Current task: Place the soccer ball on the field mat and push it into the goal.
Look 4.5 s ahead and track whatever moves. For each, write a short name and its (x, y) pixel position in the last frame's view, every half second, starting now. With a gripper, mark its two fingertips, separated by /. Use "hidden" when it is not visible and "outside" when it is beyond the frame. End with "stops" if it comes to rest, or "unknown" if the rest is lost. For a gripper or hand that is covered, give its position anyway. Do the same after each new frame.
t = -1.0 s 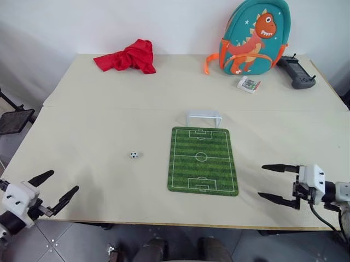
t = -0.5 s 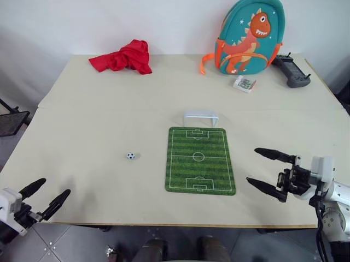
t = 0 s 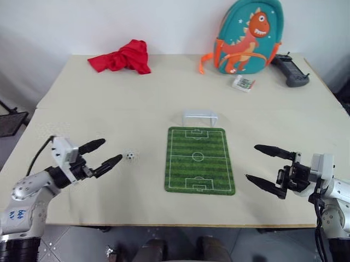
small black and white soccer ball: (130, 156) (129, 156) (132, 153) (163, 165) (194, 177) (199, 180) (198, 181) (198, 180) (200, 178) (202, 169)
left gripper: (105, 140)/(122, 156) (129, 146)/(143, 161) (133, 150)/(139, 154) (166, 161)/(169, 169) (199, 173)/(200, 183) (204, 174)/(205, 187) (200, 173)/(202, 189) (187, 180)/(188, 189) (207, 188)/(208, 191) (208, 174)/(209, 176)
right gripper: (254, 146)/(245, 175) (249, 139)/(238, 168) (249, 145)/(238, 173) (262, 154)/(251, 181) (274, 164)/(264, 190) (276, 165)/(265, 192) (274, 165)/(263, 191) (274, 165)/(264, 192) (277, 173)/(268, 202) (275, 168)/(264, 196)

